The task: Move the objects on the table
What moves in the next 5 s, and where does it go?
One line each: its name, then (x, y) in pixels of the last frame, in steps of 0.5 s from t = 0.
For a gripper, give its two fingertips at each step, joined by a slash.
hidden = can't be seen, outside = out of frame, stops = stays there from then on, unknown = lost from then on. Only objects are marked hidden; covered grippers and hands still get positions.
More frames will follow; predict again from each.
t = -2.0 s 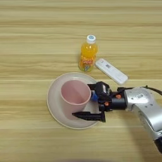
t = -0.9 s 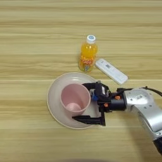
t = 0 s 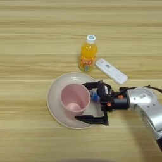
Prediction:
blue glue stick: (86, 93) (86, 93) (86, 93) (86, 93) (86, 93) (85, 95) (84, 95) (84, 92) (85, 81) (94, 77) (105, 74)
black robot gripper: (74, 117)/(78, 87) (82, 114)/(85, 85) (91, 105)/(94, 79) (90, 107)/(92, 79) (84, 112)/(86, 85) (84, 108)/(85, 88) (83, 104)/(84, 92) (83, 100)/(84, 90) (85, 87)/(87, 78) (94, 82)/(97, 74) (104, 79)/(107, 72)

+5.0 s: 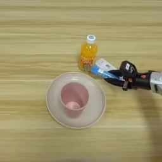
blue glue stick: (105, 74) (104, 80) (104, 83) (105, 82) (105, 82) (105, 82) (104, 84) stops
white remote control: (112, 71) (112, 71) (112, 71) (112, 71) (112, 71) (112, 71) (112, 71) (112, 71) (112, 70) (113, 70) (116, 67)
black robot gripper: (104, 79)/(107, 72) (103, 85)/(106, 78) (103, 87)/(107, 77) (103, 82)/(109, 68) (104, 75)/(114, 57) (106, 73)/(118, 58) (106, 77)/(119, 63) (108, 76)/(118, 65) (109, 76)/(117, 67) (109, 75)/(117, 66) (113, 73)/(121, 64)

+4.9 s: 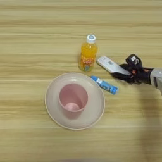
white remote control: (114, 68) (125, 63) (135, 64) (141, 68) (147, 72) stops
black robot gripper: (111, 74)/(119, 65) (121, 69)/(130, 61) (131, 69)/(140, 62) (136, 73)/(147, 66) (142, 77)/(153, 71) (140, 78)/(153, 70) (137, 75)/(153, 64) (124, 60)/(138, 46) (110, 52)/(123, 35) (99, 50)/(111, 33) (88, 52)/(101, 35)

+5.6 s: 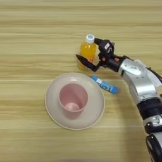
orange juice bottle: (87, 54) (87, 54) (86, 54) (95, 48) (113, 46) (120, 51) (123, 56) (126, 61) (127, 63) stops
black robot gripper: (76, 55)/(89, 37) (77, 55)/(89, 40) (78, 54)/(90, 41) (87, 47)/(99, 36) (105, 46)/(119, 35) (112, 50)/(127, 39) (116, 56)/(130, 44) (119, 61)/(133, 49) (119, 63)/(134, 51) (117, 64)/(134, 48) (118, 50)/(135, 35)

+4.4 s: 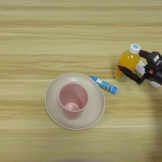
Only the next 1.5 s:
black robot gripper: (117, 66)/(134, 49) (118, 55)/(134, 39) (119, 38)/(138, 21) (115, 41)/(132, 18)

